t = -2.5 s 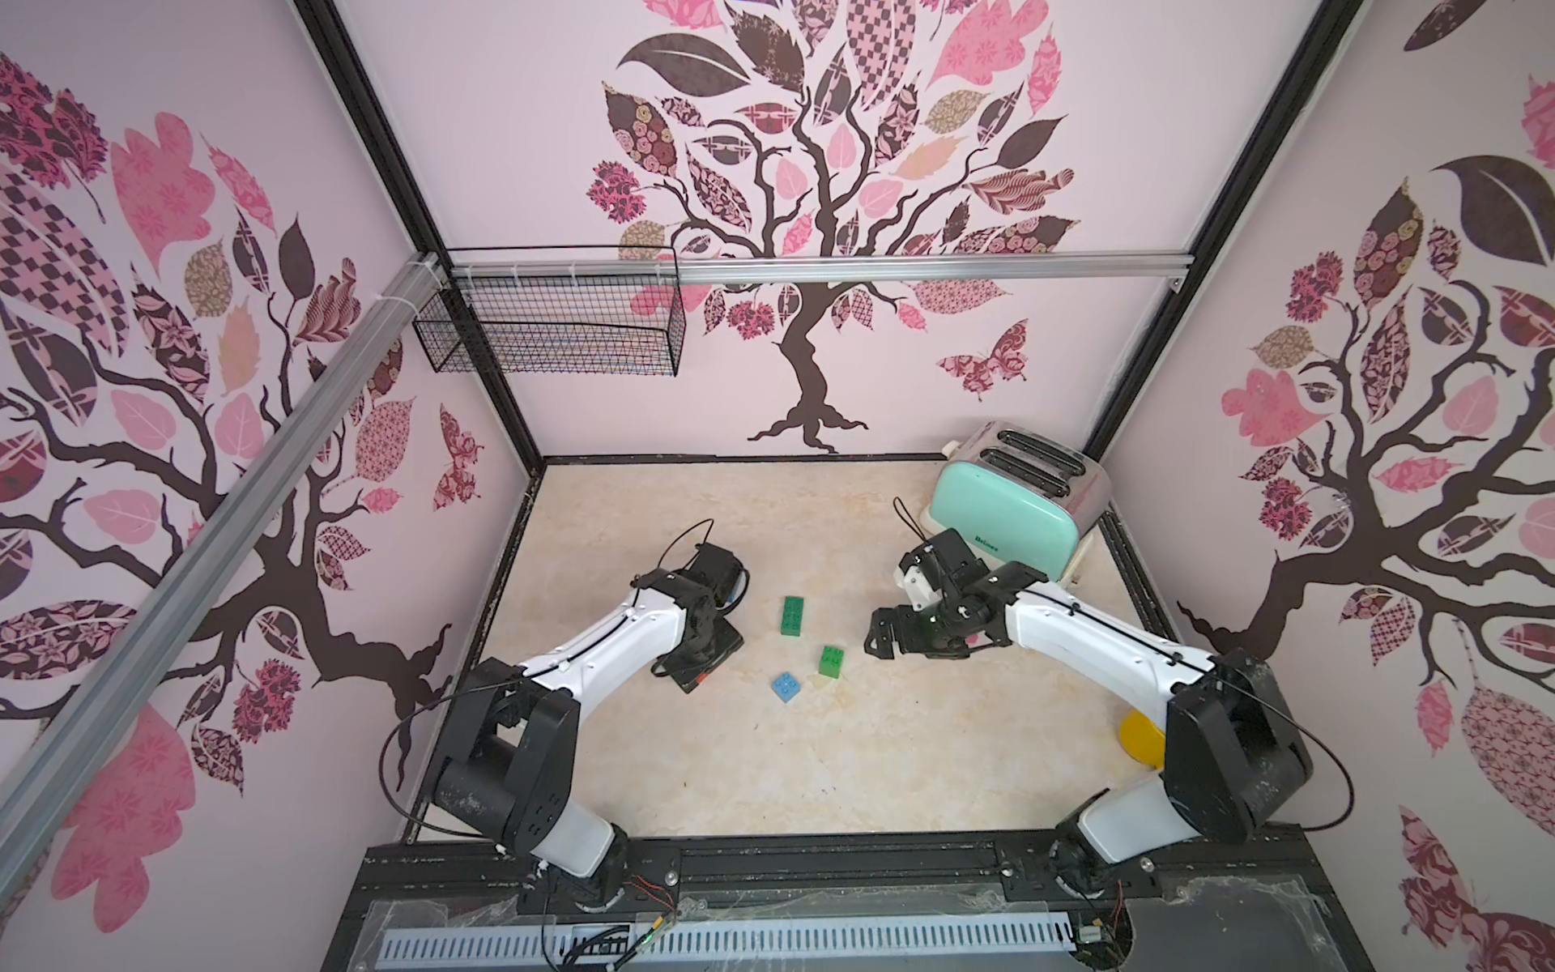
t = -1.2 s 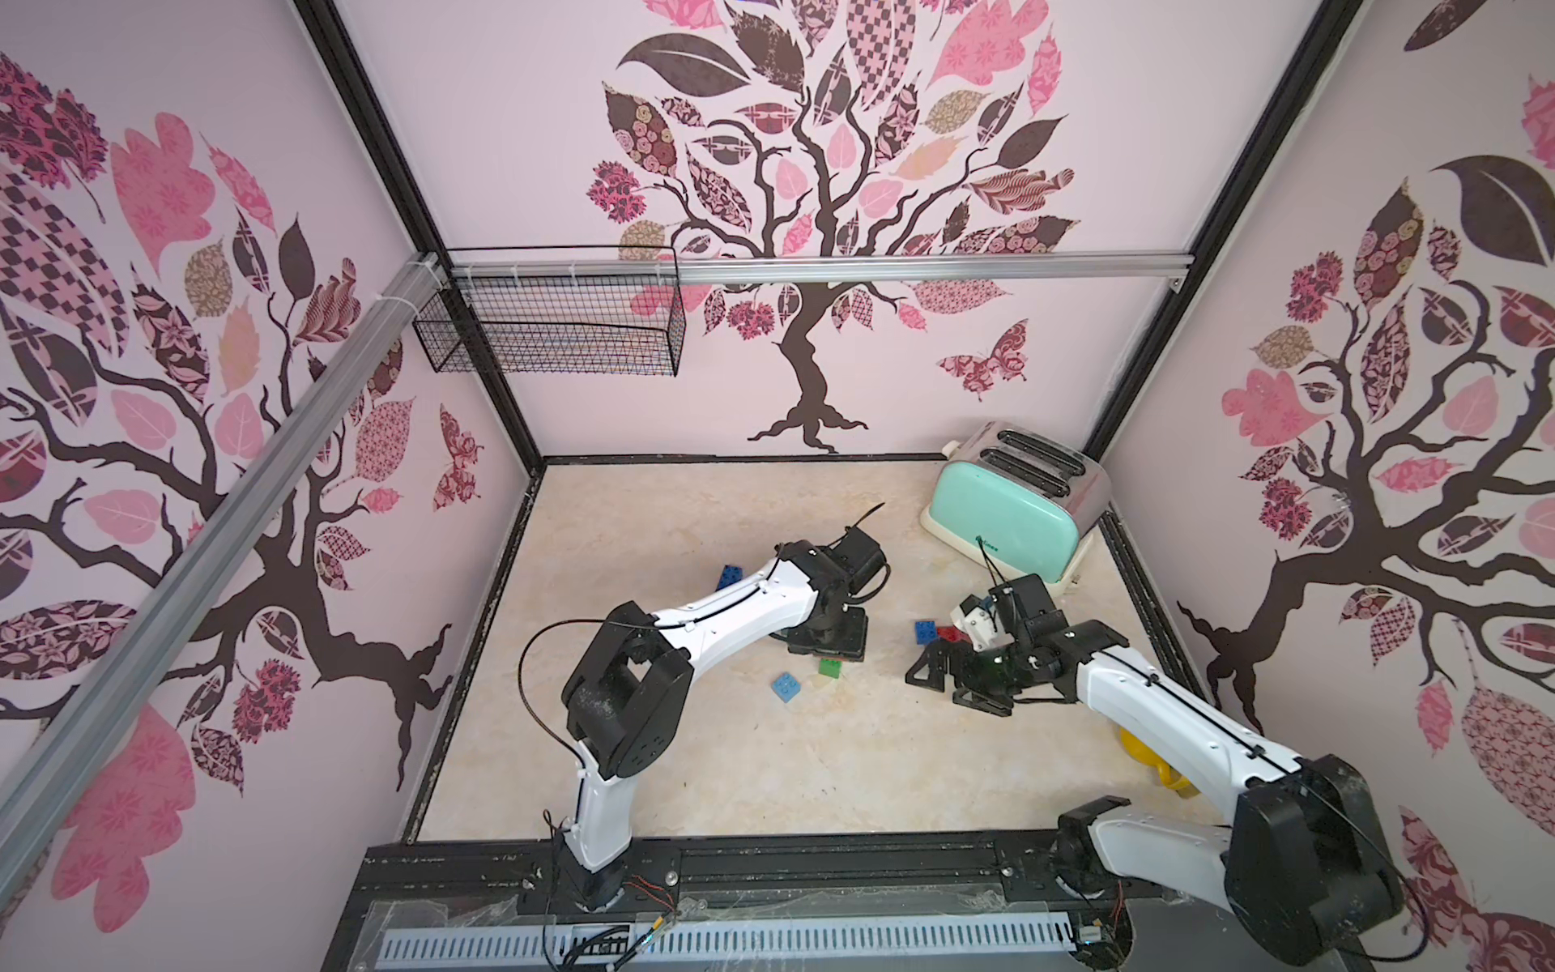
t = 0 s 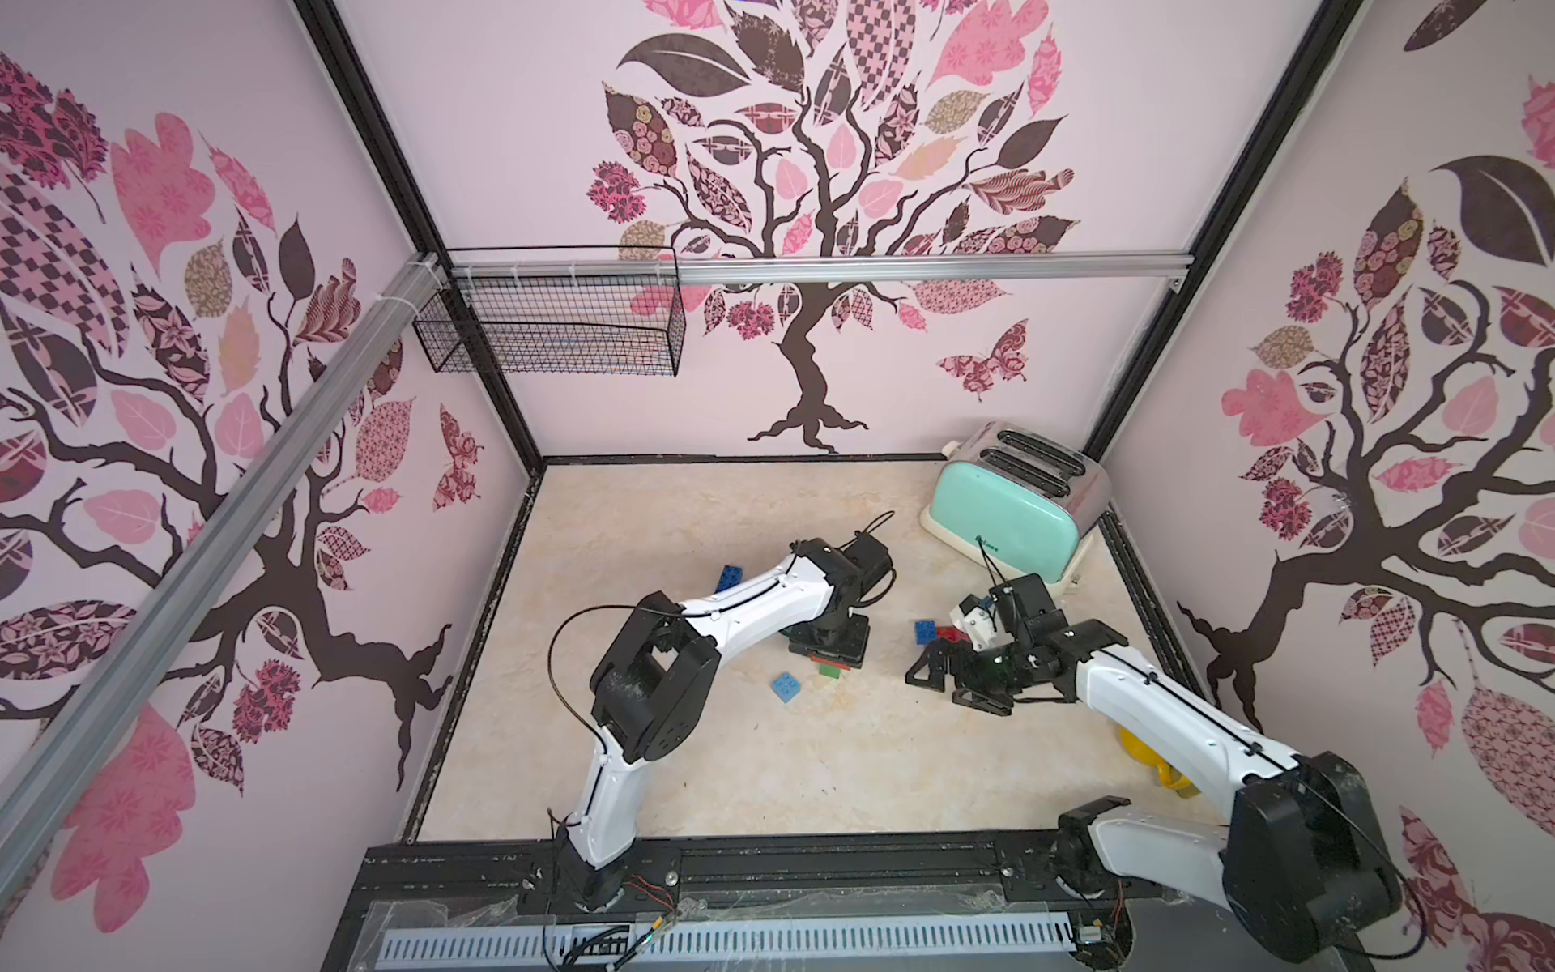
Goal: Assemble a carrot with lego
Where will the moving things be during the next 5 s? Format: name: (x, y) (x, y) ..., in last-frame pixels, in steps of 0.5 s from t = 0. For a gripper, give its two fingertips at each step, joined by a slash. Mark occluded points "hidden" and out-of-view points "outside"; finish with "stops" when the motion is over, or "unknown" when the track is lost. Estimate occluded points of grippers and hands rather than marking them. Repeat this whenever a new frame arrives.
robot's left gripper: (812, 655)/(850, 663) (814, 655)/(851, 664) (811, 657)/(849, 661) (809, 656)/(847, 654) (794, 652)/(846, 648) (742, 642)/(800, 628) (669, 686)/(724, 660) (658, 703)/(713, 676) stops
robot's right gripper: (907, 678)/(952, 699) (907, 678)/(952, 698) (909, 678)/(955, 697) (909, 673)/(955, 692) (904, 651)/(951, 668) (872, 602)/(920, 602) (807, 625)/(838, 586) (786, 623)/(801, 577) (786, 638)/(798, 595) (786, 626)/(796, 596) (773, 607)/(789, 578)

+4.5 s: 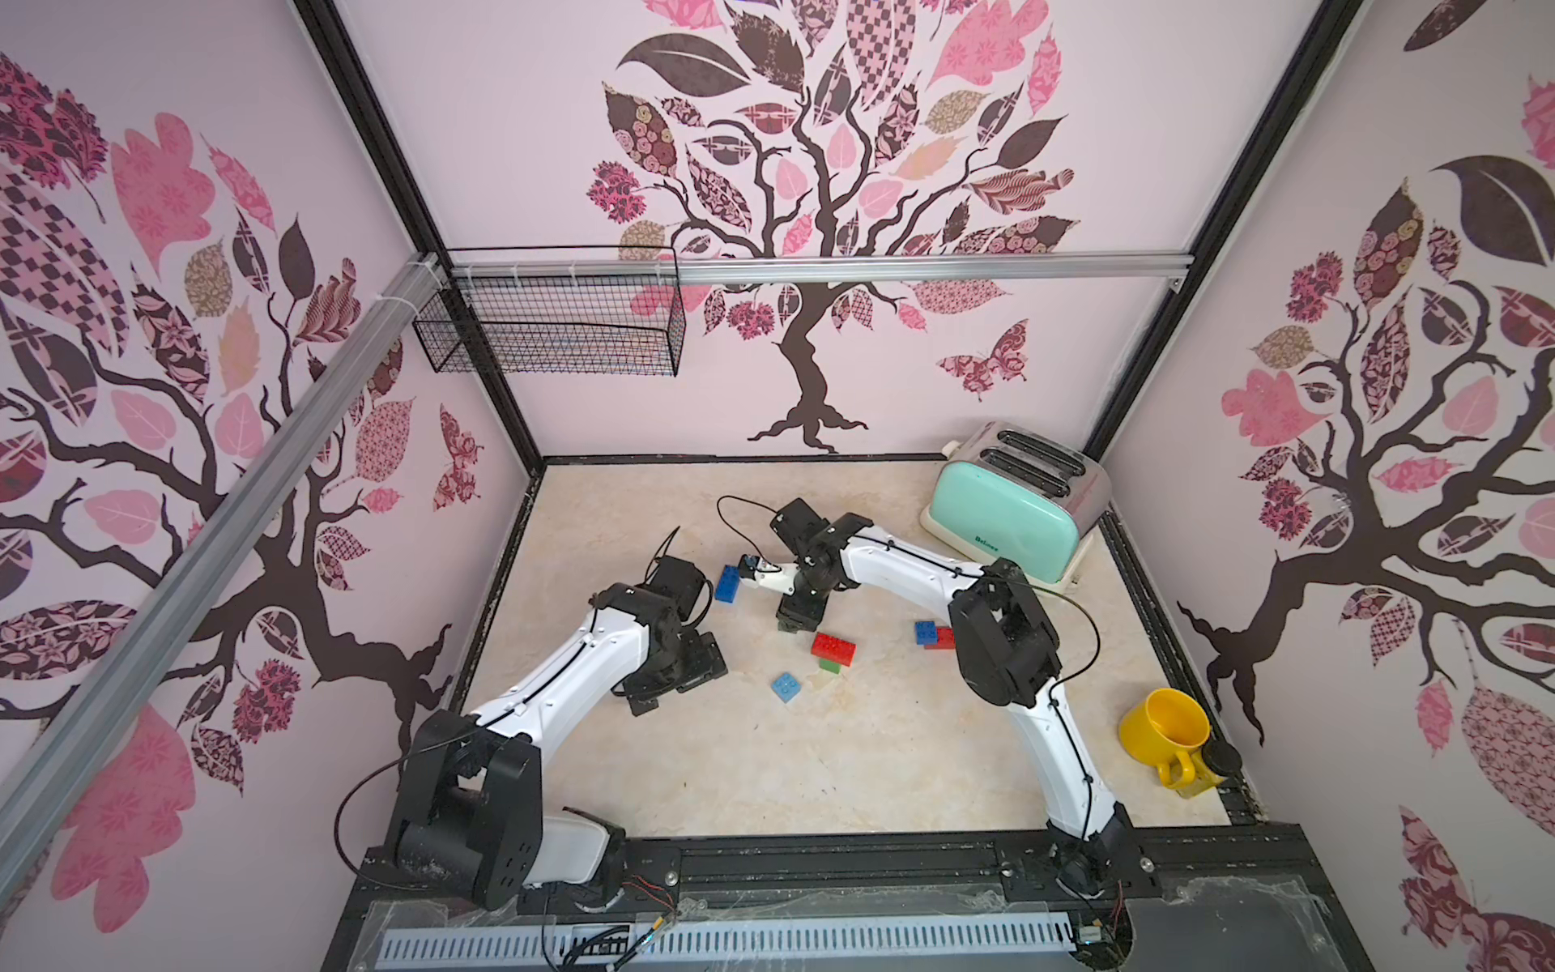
long dark green lego brick: (797, 612) (785, 598) (809, 586) (853, 615) (845, 626) (837, 637) (832, 642) stops
robot's right gripper: (786, 627)/(796, 596) (773, 607)/(789, 578) (783, 590)/(816, 578) (833, 607)/(874, 613) (820, 629)/(860, 640) (817, 627)/(856, 639) (817, 635)/(856, 647) (814, 632)/(853, 641) (804, 625)/(844, 633) (805, 633)/(846, 642) (807, 641)/(847, 649)

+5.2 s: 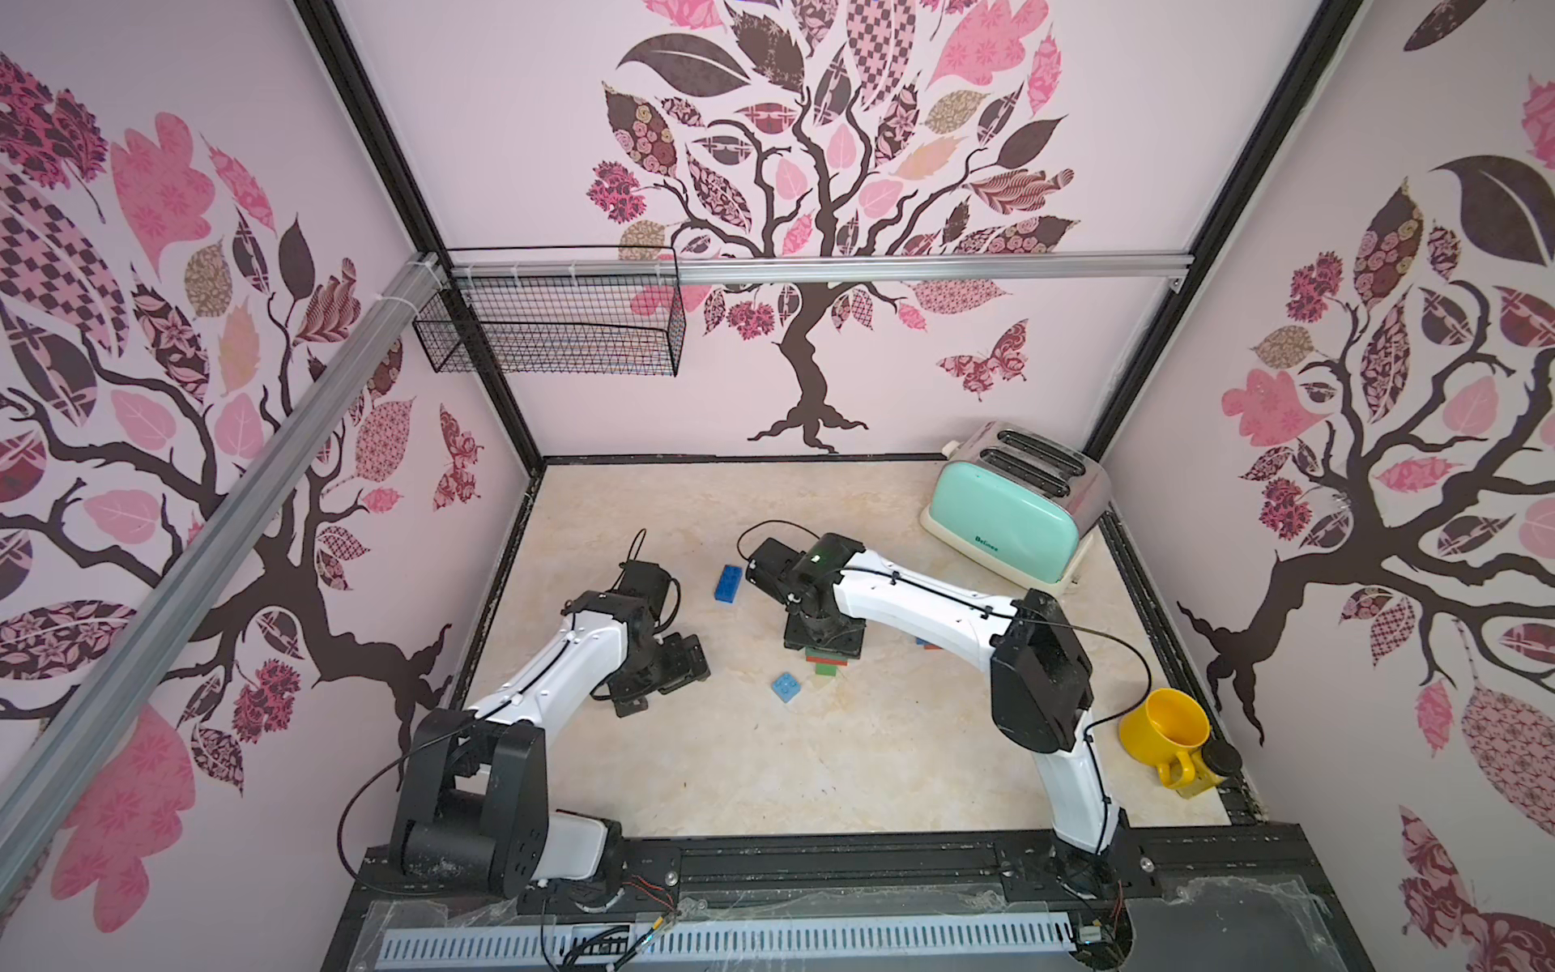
long blue lego brick: (729, 583) (729, 583) (729, 583) (729, 583) (729, 583) (729, 583) (729, 583) (729, 583) (731, 583) (751, 594) (777, 607)
robot's left gripper: (648, 704)/(703, 678) (646, 704)/(701, 677) (646, 704)/(701, 677) (646, 704)/(700, 677) (646, 704)/(700, 677) (645, 705)/(699, 678) (642, 695)/(699, 667) (646, 653)/(702, 627) (668, 592)/(713, 574) (708, 594)/(750, 585) (721, 586)/(771, 569)
robot's right gripper: (807, 641)/(847, 648) (807, 642)/(847, 646) (810, 645)/(850, 649) (808, 646)/(848, 648) (807, 648)/(848, 649) (807, 647)/(848, 647) (796, 642)/(844, 643) (805, 622)/(863, 627) (831, 619)/(894, 625) (853, 610)/(916, 619) (854, 614)/(915, 623)

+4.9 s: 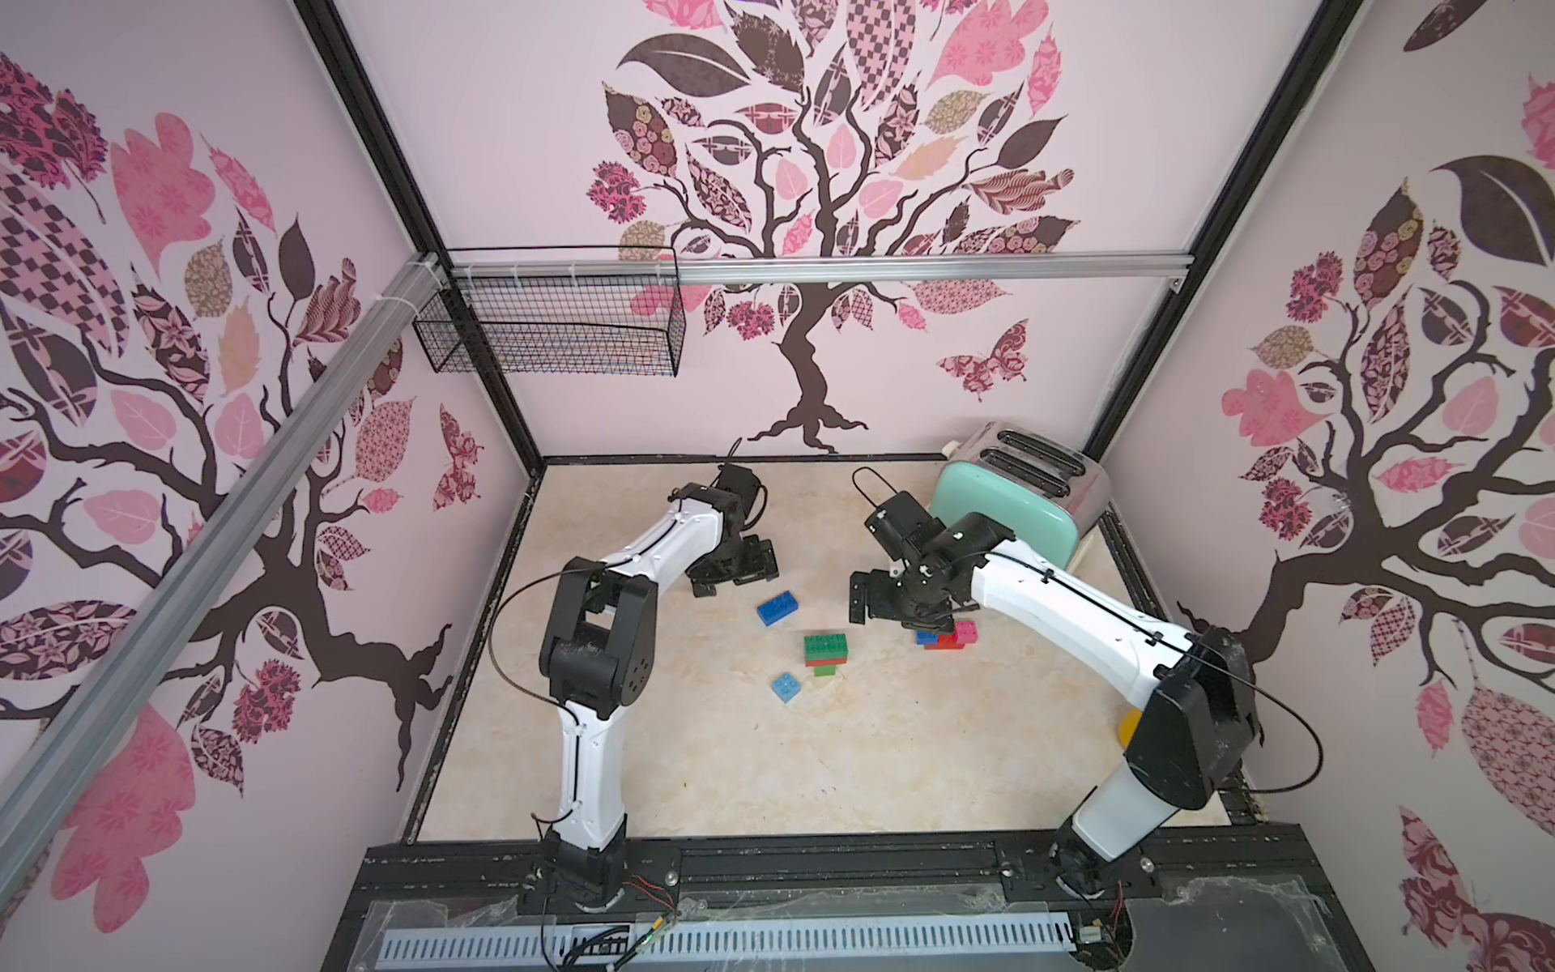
long blue lego brick: (777, 607) (777, 607) (777, 607) (777, 607) (775, 602) (790, 607) (816, 630) (820, 636) stops
robot's left gripper: (715, 591)/(766, 577) (746, 617)/(791, 596) (752, 616)/(792, 596) (760, 618)/(797, 601) (757, 615)/(790, 601) (771, 602)/(810, 592) (798, 646)/(839, 640) stops
robot's right gripper: (852, 614)/(914, 623) (863, 609)/(924, 621) (868, 607)/(929, 621) (871, 605)/(931, 619) (875, 610)/(935, 625) (884, 629)/(939, 650) (891, 642)/(936, 668) stops

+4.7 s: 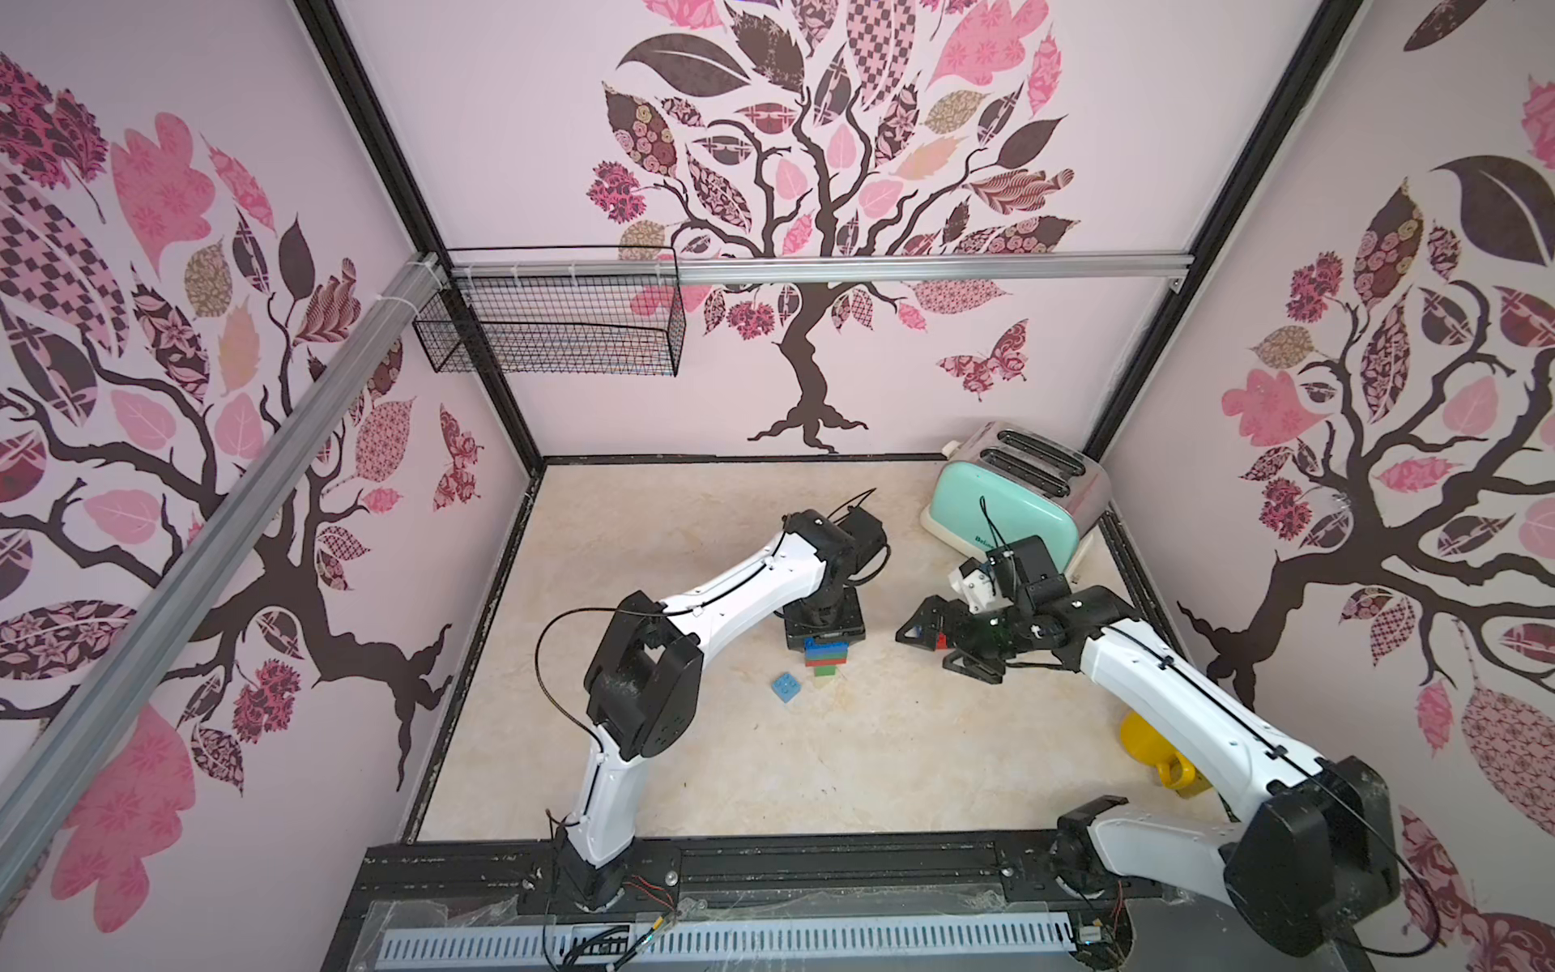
robot's left gripper: (804, 646)/(843, 641) (805, 647)/(845, 641) (804, 644)/(844, 640) (805, 646)/(844, 640) (804, 647)/(843, 642) (804, 647)/(843, 642) (803, 646)/(844, 641) (794, 650)/(841, 645) (798, 637)/(856, 630) (753, 646)/(817, 632) (737, 705)/(787, 680)

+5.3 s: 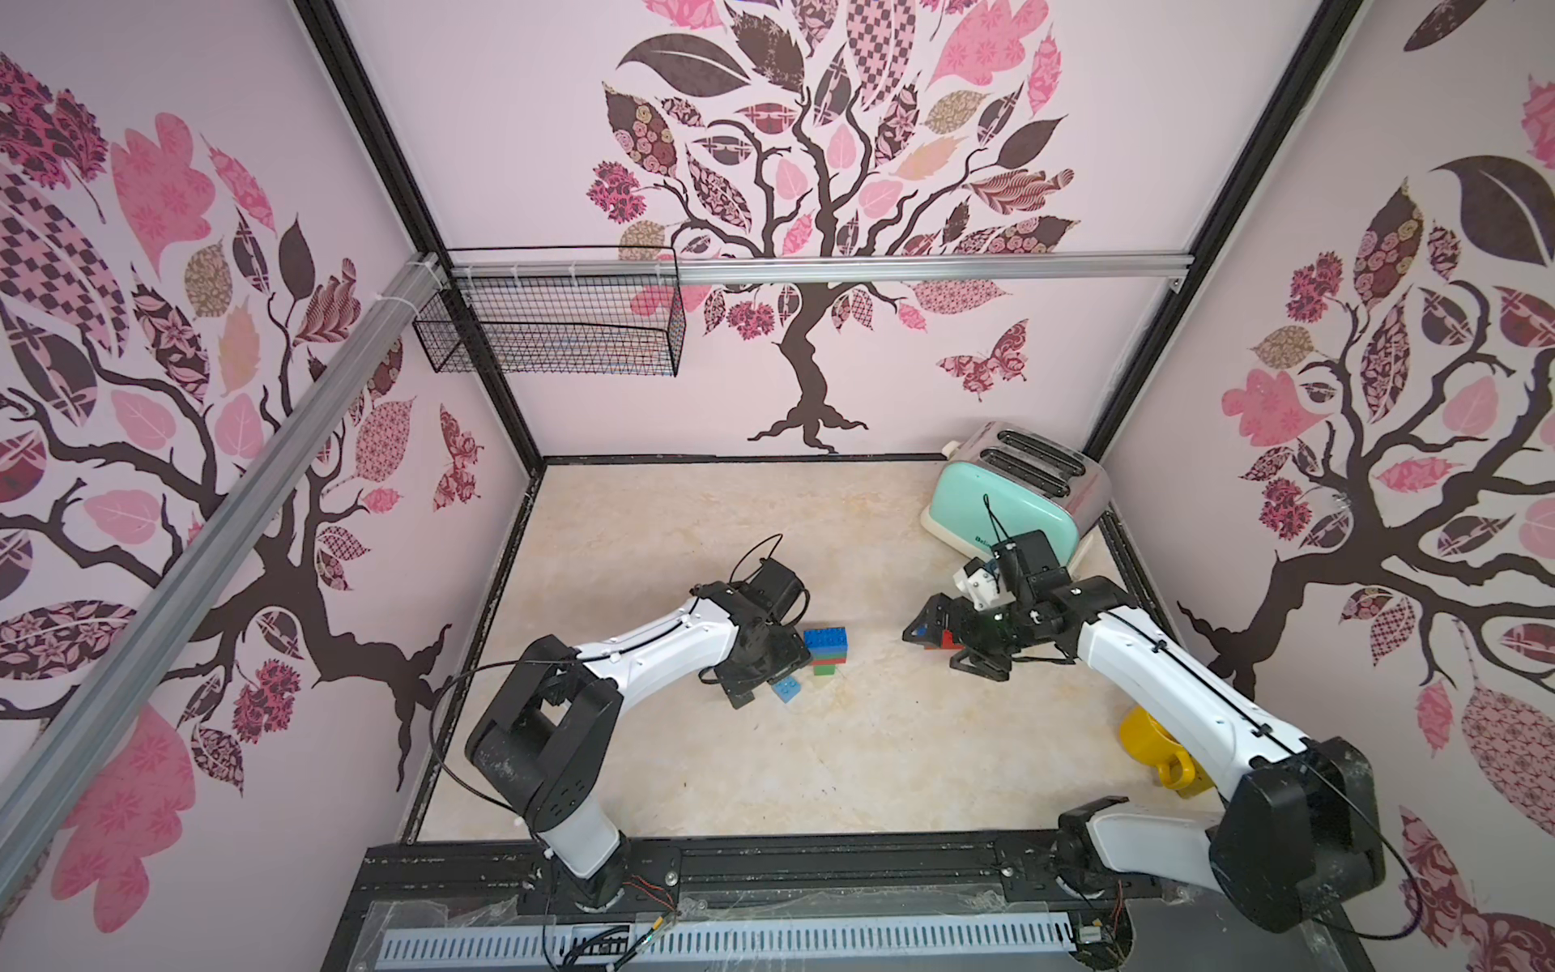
small light blue lego brick: (785, 685) (785, 687) (775, 694) (763, 703) (765, 705) (765, 705) (766, 697) (774, 654) (808, 630) (823, 635) (824, 637)
robot's left gripper: (753, 695)/(798, 666) (757, 706)/(798, 679) (750, 712)/(786, 689) (748, 701)/(772, 689) (750, 707)/(776, 699) (751, 706)/(774, 698) (752, 706)/(770, 700) (763, 651)/(782, 644) (803, 620)/(822, 616) (809, 631)/(828, 628) (811, 631)/(830, 628)

